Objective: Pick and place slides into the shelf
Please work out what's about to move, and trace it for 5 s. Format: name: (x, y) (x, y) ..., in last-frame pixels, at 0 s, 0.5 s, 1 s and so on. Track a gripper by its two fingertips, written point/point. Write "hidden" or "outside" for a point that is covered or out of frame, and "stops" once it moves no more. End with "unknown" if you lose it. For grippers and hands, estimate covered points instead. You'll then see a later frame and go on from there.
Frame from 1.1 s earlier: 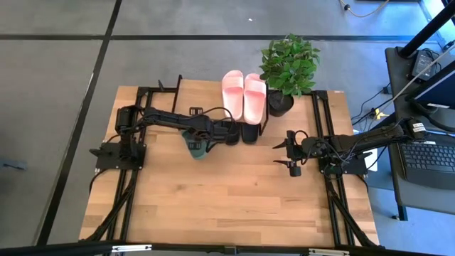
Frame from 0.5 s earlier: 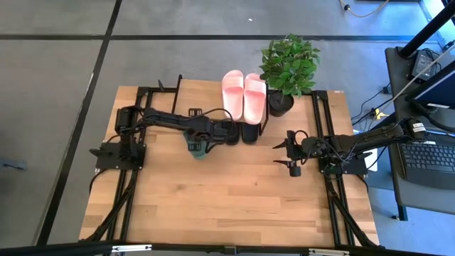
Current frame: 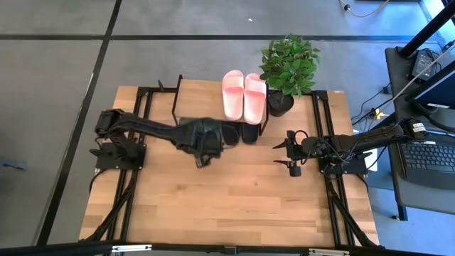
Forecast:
green slide sandal: (193, 138) (193, 137) (193, 134) (192, 127) stops
robot's left gripper: (200, 139)/(202, 146) (205, 163)/(207, 169) (199, 155)/(202, 161) (196, 144)/(199, 150) (194, 151)/(196, 158) (198, 138)/(200, 145) (189, 127)/(190, 134) (179, 121)/(181, 128) (170, 122)/(171, 129) (177, 127)/(178, 134) (179, 127)/(180, 133)
robot's right gripper: (273, 161)/(273, 149) (274, 161)/(273, 149) (274, 161)/(273, 149) (274, 161)/(273, 149) (274, 161)/(273, 149) (270, 155)/(270, 143) (272, 139)/(273, 128) (283, 135)/(286, 125) (291, 134)/(293, 124) (292, 133)/(294, 123) (285, 135)/(288, 124)

